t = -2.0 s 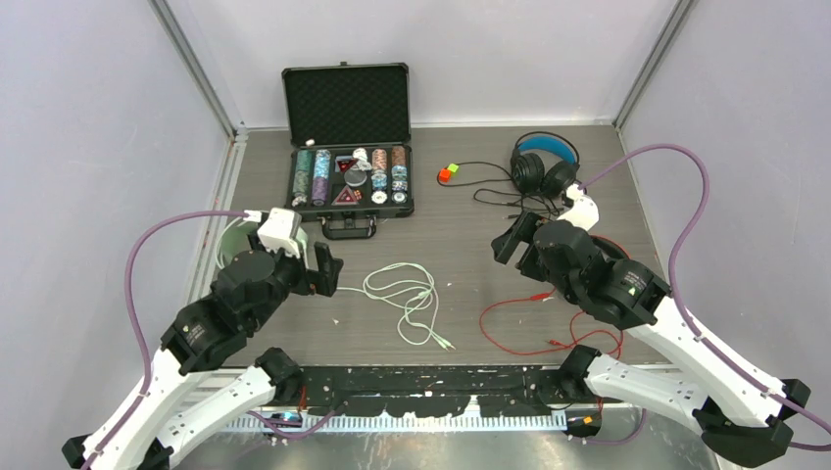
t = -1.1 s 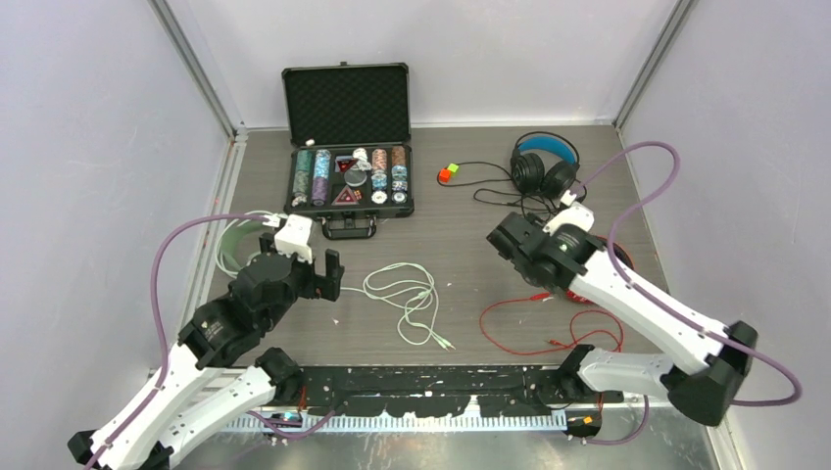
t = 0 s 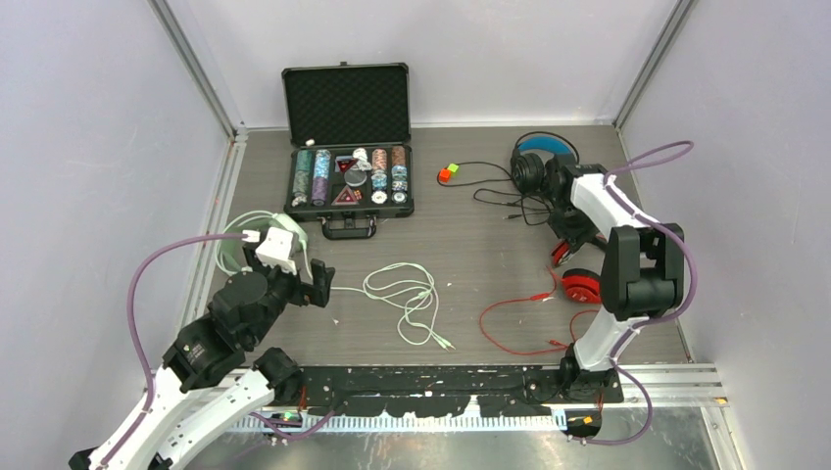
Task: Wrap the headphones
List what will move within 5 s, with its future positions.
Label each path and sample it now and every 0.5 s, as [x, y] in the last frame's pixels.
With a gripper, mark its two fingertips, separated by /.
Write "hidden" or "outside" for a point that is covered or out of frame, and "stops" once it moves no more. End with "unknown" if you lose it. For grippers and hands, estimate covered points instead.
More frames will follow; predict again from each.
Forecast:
red headphones: [592, 269] [588, 270] [586, 270] [559, 261] [495, 266] [440, 270] [438, 270] [436, 270] [437, 270] [422, 251] [391, 215]
robot's left gripper: [292, 255]/[334, 267] [293, 254]/[335, 266] [293, 254]/[335, 265] [301, 255]/[341, 265] [324, 222]/[363, 227] [383, 216]/[417, 223] [402, 236]/[426, 244] [399, 247]/[418, 255] [406, 241]/[420, 249] [408, 243]/[409, 244] [353, 202]/[355, 203]
robot's right gripper: [562, 238]/[575, 252] [555, 249]/[570, 260] [554, 249]/[566, 257] [523, 249]/[539, 253] [449, 277]/[463, 271] [426, 309]/[438, 297] [421, 309]/[433, 296] [420, 309]/[432, 297] [418, 309]/[430, 297] [408, 303]/[428, 287] [425, 277]/[452, 259]

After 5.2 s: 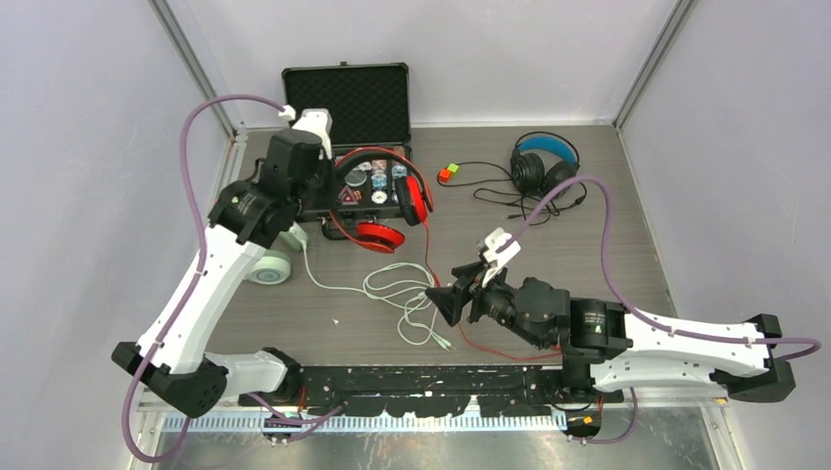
red headphones: [378, 200] [382, 185] [379, 185] [379, 188] [388, 189] [389, 246] [384, 299] [375, 298] [363, 276] [361, 262] [370, 256]
robot's left gripper: [336, 187]/[338, 187] [340, 172]/[342, 172] [335, 173]/[337, 173] [334, 177]/[336, 176] [351, 176]/[353, 175] [378, 243]/[379, 244] [368, 274]/[369, 275] [352, 267]/[353, 268] [339, 244]/[341, 245] [318, 235]/[320, 236] [325, 242]/[327, 242]
robot's right gripper: [427, 290]/[451, 270] [431, 304]/[452, 281] [438, 290]/[461, 269] [435, 286]/[449, 271] [435, 289]/[436, 288] [422, 256]/[422, 256] [430, 242]/[430, 242] [430, 241]/[430, 241] [424, 259]/[424, 259] [399, 254]/[399, 254] [423, 228]/[423, 228]

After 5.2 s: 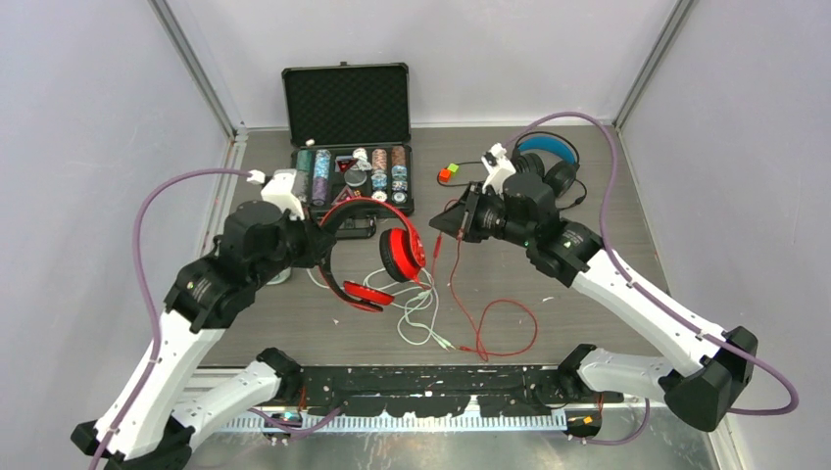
red headphones: [373, 253] [396, 260] [400, 286] [382, 276] [378, 273] [390, 284] [390, 283] [376, 263] [364, 242] [364, 217] [364, 194]
robot's left gripper: [331, 238]/[333, 238] [376, 223]/[377, 224] [379, 265]/[380, 266] [345, 261]/[347, 261] [334, 251]/[336, 251] [360, 268]/[361, 268] [353, 268]/[355, 269] [329, 253]/[331, 253] [319, 244]/[321, 243] [327, 211]/[329, 211] [322, 197]/[324, 197]
robot's right gripper: [432, 223]/[432, 223] [412, 217]/[412, 217] [425, 195]/[425, 195] [419, 212]/[419, 212] [396, 222]/[396, 222] [397, 205]/[397, 205] [395, 200]/[395, 200] [369, 224]/[369, 224] [438, 204]/[439, 205] [459, 227]/[474, 223] [462, 224]/[476, 227]

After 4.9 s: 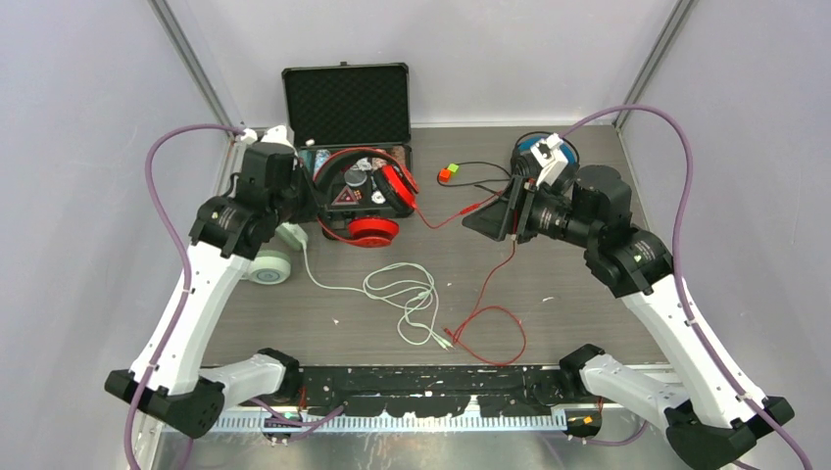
red headphones: [365, 197] [358, 188] [357, 186] [358, 187] [369, 189] [383, 182] [383, 171] [380, 170] [378, 174] [378, 179] [389, 238]
robot's left gripper: [322, 201]/[324, 200] [311, 188]/[313, 188] [315, 189]/[317, 189] [316, 187]/[317, 187] [327, 192]/[329, 191] [355, 190]/[356, 189] [365, 183]/[366, 182] [367, 175]/[368, 174] [369, 185]/[369, 184] [373, 189]/[373, 188] [383, 236]/[384, 236]
robot's right gripper: [464, 221]/[480, 220] [479, 237]/[502, 247] [504, 251]/[536, 258] [530, 233]/[568, 238] [485, 232]/[511, 228] [412, 269]/[423, 238] [408, 278]/[419, 242] [394, 273]/[403, 244] [383, 276]/[389, 248] [382, 263]/[382, 262] [408, 214]/[409, 214]

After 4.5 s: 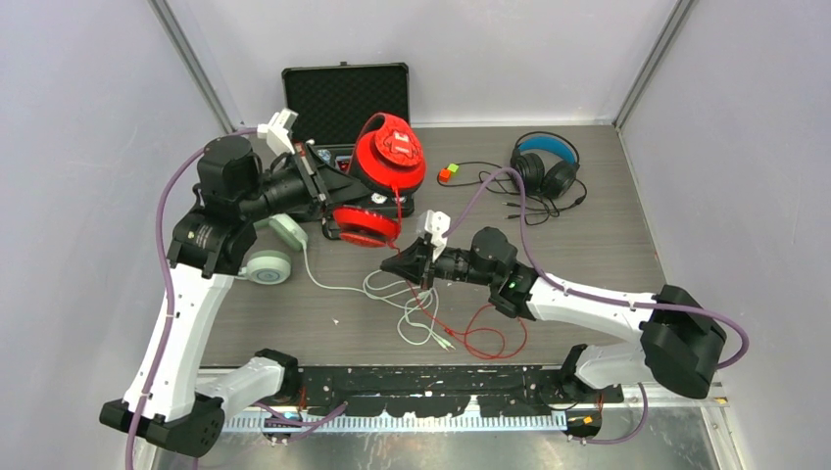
red headphones: [378, 179] [389, 239] [398, 284] [393, 291] [378, 274] [376, 257] [373, 237] [372, 220] [374, 198] [375, 186] [374, 180]
robot's left gripper: [373, 190]/[374, 189] [384, 237]/[385, 236] [379, 274]/[380, 274] [363, 270]/[364, 271] [334, 250]/[336, 251] [335, 249]/[337, 250] [335, 240]/[337, 240] [340, 232]/[342, 231] [344, 222]/[346, 221] [350, 212]/[351, 211] [350, 207]/[351, 205]
robot's right gripper: [382, 262]/[383, 262] [408, 214]/[409, 214] [425, 200]/[426, 200] [430, 210]/[431, 210] [404, 229]/[405, 229] [373, 241]/[374, 241] [350, 246]/[351, 246] [348, 256]/[349, 256] [357, 270]/[360, 266] [370, 287]/[372, 285] [365, 300]/[370, 293]

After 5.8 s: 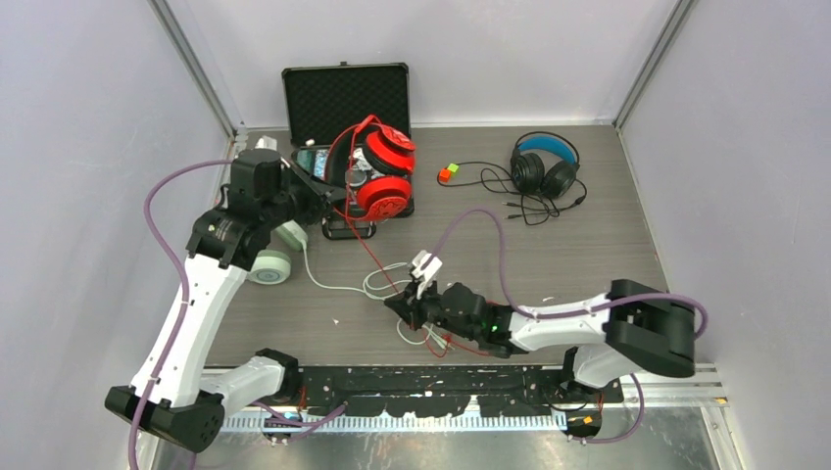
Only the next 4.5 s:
red headphones: [371, 170] [374, 173] [361, 160] [368, 180] [369, 224] [363, 258] [358, 253] [366, 243] [373, 232] [379, 226]
robot's left gripper: [345, 195]/[346, 193] [345, 192]/[346, 191] [326, 176]/[328, 174] [323, 175]/[324, 174] [344, 218]/[346, 218] [341, 234]/[343, 236] [326, 220]/[327, 221] [324, 215]/[326, 215] [327, 217]/[330, 217] [336, 221]/[338, 220]
robot's right gripper: [387, 300]/[387, 300] [414, 278]/[414, 277] [409, 290]/[409, 289] [411, 288]/[411, 287] [434, 244]/[434, 244] [428, 261]/[428, 261] [408, 265]/[408, 265] [385, 237]/[386, 237] [382, 221]/[382, 222] [385, 221]/[386, 222]

